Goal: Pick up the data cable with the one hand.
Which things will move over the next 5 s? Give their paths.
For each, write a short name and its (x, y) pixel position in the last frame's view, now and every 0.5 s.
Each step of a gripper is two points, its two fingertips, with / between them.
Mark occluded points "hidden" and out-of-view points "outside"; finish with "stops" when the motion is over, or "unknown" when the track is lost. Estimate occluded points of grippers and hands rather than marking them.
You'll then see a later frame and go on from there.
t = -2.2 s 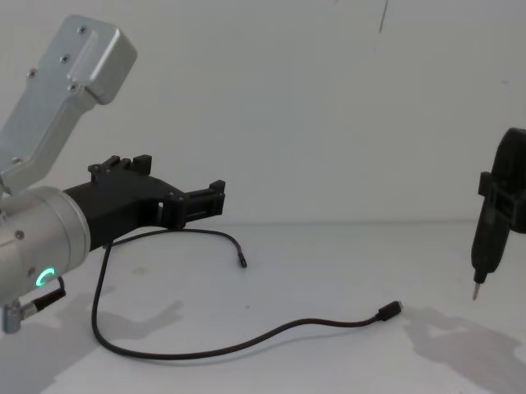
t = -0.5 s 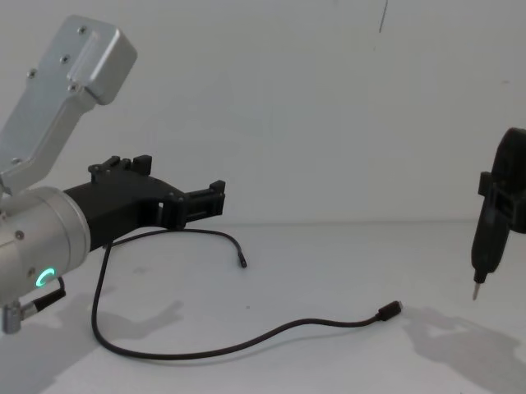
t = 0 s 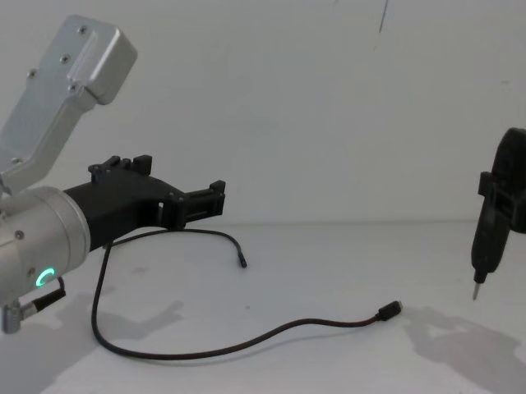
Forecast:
black data cable: (205, 307) (205, 307) (205, 307) (205, 307) (205, 307) (205, 307) (205, 307) (205, 307) (203, 305) (198, 301) (195, 297)
left gripper: (220, 187)/(146, 161) (232, 207)/(164, 174) (239, 241)/(184, 201) (257, 271)/(210, 229) (280, 290)/(234, 249) (295, 305)/(247, 263) (300, 316)/(253, 272) (306, 326)/(258, 281) (302, 325)/(267, 291) (292, 318)/(276, 301) (285, 309)/(280, 302)

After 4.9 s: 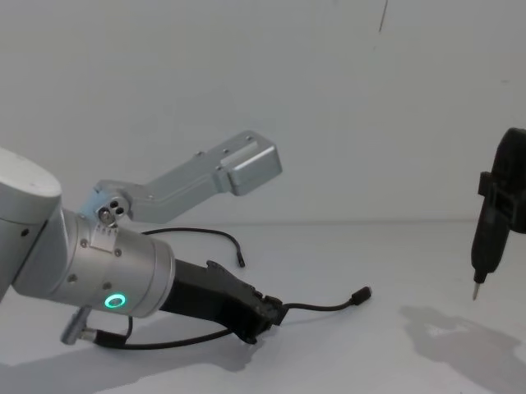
black data cable: (195, 298) (194, 292) (182, 275) (175, 268) (172, 265) stops
black voltage tester pen: (499, 207) (495, 183) (484, 127) (469, 106) (442, 109) (415, 123) (399, 133) (400, 135) (405, 135) stops
left gripper: (284, 311)/(280, 305) (285, 300)/(281, 293) (251, 272)/(248, 263) (233, 260)/(230, 251) (225, 256)/(223, 247) stops
right gripper: (493, 194)/(482, 183) (489, 171)/(478, 161) (478, 113)/(468, 105) (464, 89)/(454, 81) (439, 90)/(429, 82) (412, 104)/(402, 97) (396, 114)/(386, 107) (397, 116)/(387, 108) (402, 116)/(392, 109) stops

